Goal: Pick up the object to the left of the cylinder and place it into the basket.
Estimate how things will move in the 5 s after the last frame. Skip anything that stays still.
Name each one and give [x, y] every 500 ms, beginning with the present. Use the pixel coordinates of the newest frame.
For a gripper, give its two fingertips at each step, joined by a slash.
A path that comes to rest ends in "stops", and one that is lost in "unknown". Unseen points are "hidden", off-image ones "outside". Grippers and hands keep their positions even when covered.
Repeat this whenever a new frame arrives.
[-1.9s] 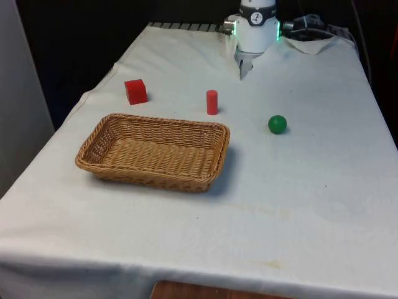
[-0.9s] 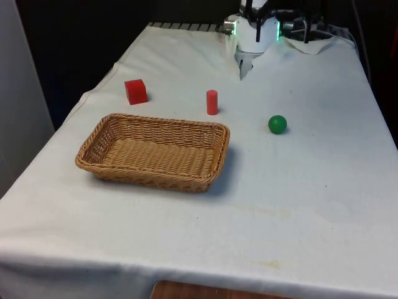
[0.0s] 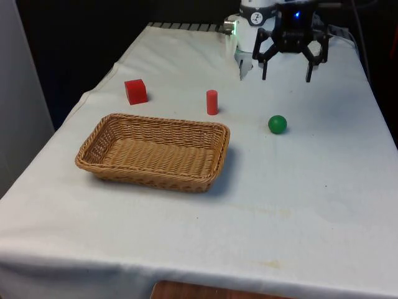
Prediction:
green ball: [277, 125] [277, 125] [277, 125] [277, 125] [277, 125] [274, 124] [268, 123] [268, 116] [267, 105] [264, 96] [252, 91]
black two-finger gripper: [264, 79]/[308, 82] [261, 95]/[303, 98] [255, 111]/[295, 115] [253, 116]/[292, 120] [251, 120]/[289, 125] [252, 126]/[283, 130] [256, 128]/[277, 131] [256, 122]/[277, 125] [255, 112]/[277, 115] [252, 103]/[275, 105] [239, 98]/[264, 100]

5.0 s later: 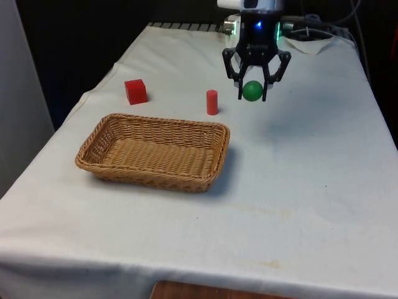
green ball: [252, 91] [233, 93] [214, 95] [195, 97] [174, 106] [161, 120] [158, 135] [160, 143] [165, 144] stops
black two-finger gripper: [239, 98]/[264, 100] [220, 100]/[244, 103] [200, 102]/[225, 106] [181, 103]/[206, 109] [160, 111]/[185, 117] [147, 125]/[171, 131] [145, 140]/[168, 146] [147, 148]/[170, 153] [141, 144]/[179, 151] [135, 135]/[177, 142] [129, 125]/[172, 133]

